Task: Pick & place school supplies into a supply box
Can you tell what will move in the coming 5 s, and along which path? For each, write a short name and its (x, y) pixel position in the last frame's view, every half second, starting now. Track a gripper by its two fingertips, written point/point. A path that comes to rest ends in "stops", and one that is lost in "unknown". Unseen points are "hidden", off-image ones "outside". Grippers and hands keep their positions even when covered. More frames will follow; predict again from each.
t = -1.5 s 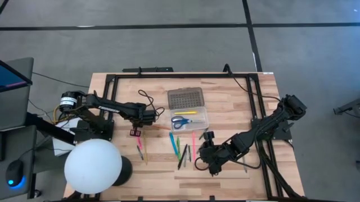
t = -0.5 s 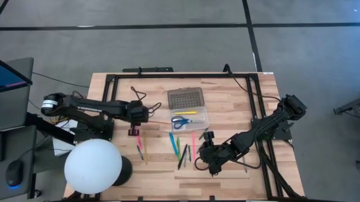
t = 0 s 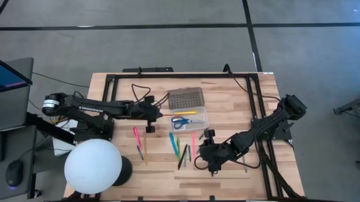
orange pen: (163, 115) (172, 117) (182, 119) (191, 121) stops
robot's left gripper: (163, 115)/(163, 115) (173, 115)/(173, 116) (177, 114)/(177, 115) (176, 113)/(176, 115) (175, 112)/(175, 114) (174, 115)/(174, 117) (162, 122)/(162, 125) (159, 123)/(159, 125) (161, 122)/(161, 124) stops
robot's right gripper: (200, 152)/(200, 147) (203, 158)/(203, 153) (207, 162)/(207, 157) (209, 161)/(208, 156) (209, 161)/(209, 156) (221, 151)/(223, 147) (229, 158)/(233, 154) (240, 161)/(244, 159) (243, 165)/(247, 163) stops

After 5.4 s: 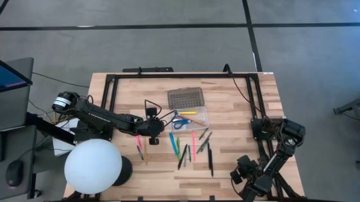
robot's left gripper: (164, 123)/(164, 126) (165, 125)/(165, 128) (165, 128)/(165, 131) (165, 131)/(165, 134) (164, 135)/(164, 137) (161, 137)/(161, 140) stops
robot's right gripper: (244, 166)/(248, 164) (242, 168)/(244, 167) (240, 168)/(241, 167) (236, 167)/(236, 166) (233, 166)/(233, 165) (226, 163)/(226, 163) (220, 161)/(220, 160) (217, 159)/(218, 158) (219, 160)/(219, 160) stops

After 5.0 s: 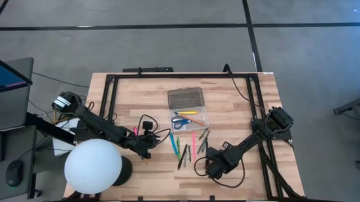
gray pencil: hidden hidden hidden hidden (225, 161) (214, 153) (190, 143) hidden hidden (189, 118) (189, 118)
robot's left gripper: (161, 138)/(160, 140) (160, 138)/(160, 141) (161, 136)/(161, 139) (161, 136)/(161, 138) (161, 136)/(161, 138) (161, 136)/(161, 138) (160, 136)/(160, 139) (158, 142)/(158, 145) (157, 145)/(157, 148) (157, 147)/(157, 149) (157, 148)/(157, 151)
robot's right gripper: (218, 162)/(219, 159) (220, 162)/(220, 162) (222, 163)/(222, 162) (223, 162)/(223, 162) (223, 161)/(223, 161) (214, 147)/(214, 147) (200, 128)/(200, 128) (191, 118)/(191, 117) (191, 117)/(192, 113) (187, 127)/(187, 122) (205, 137)/(203, 132)

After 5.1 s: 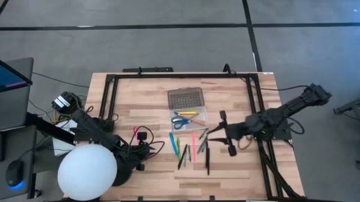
tan wooden pencil: hidden hidden hidden (145, 148) (145, 148) (145, 148) (145, 148) (145, 148) hidden (141, 140) hidden
short dark green pen: hidden hidden hidden (140, 153) (140, 153) (140, 153) (140, 153) (140, 153) (135, 154) (131, 153) (129, 153)
white globe lamp: (92, 172) (94, 171) (96, 169) stops
robot's left gripper: (156, 151)/(156, 153) (157, 151)/(157, 154) (150, 138)/(151, 140) (145, 134)/(147, 136) (141, 134)/(143, 136) (143, 136)/(145, 138) (142, 138)/(145, 140) (144, 141)/(146, 144) (146, 141)/(148, 142) (149, 137)/(150, 139) (152, 133)/(153, 133)
robot's right gripper: (207, 140)/(206, 135) (210, 151)/(209, 146) (210, 135)/(211, 130) (215, 137)/(215, 132) stops

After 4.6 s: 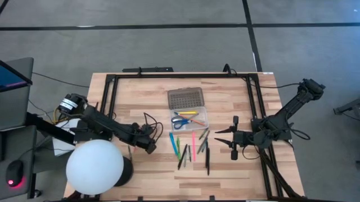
tan wooden pencil: (141, 140) hidden hidden hidden hidden hidden hidden (155, 132) (165, 126) hidden hidden
robot's left gripper: (150, 136)/(151, 137) (153, 132)/(153, 133) (152, 136)/(152, 136) (151, 135)/(151, 137) (151, 135)/(151, 136) (152, 134)/(152, 134) (154, 134)/(154, 134) (153, 133)/(153, 134) (161, 128)/(161, 129) (180, 112)/(180, 113) (190, 109)/(190, 109)

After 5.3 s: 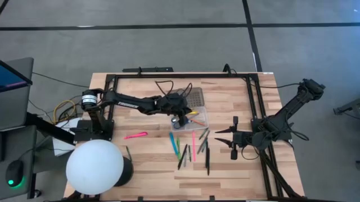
robot's left gripper: (192, 110)/(192, 111) (190, 114)/(191, 116) (190, 121)/(191, 125) (177, 147)/(176, 150) (170, 160)/(169, 164) (169, 158)/(168, 161) stops
robot's right gripper: (215, 138)/(215, 133) (214, 136)/(215, 131) (215, 133)/(216, 128) (210, 146)/(209, 142) (205, 149)/(204, 145) (202, 151)/(200, 147) (199, 154)/(198, 150) (200, 151)/(199, 148) (200, 149)/(200, 148) (201, 147)/(201, 146) (202, 143)/(202, 143)

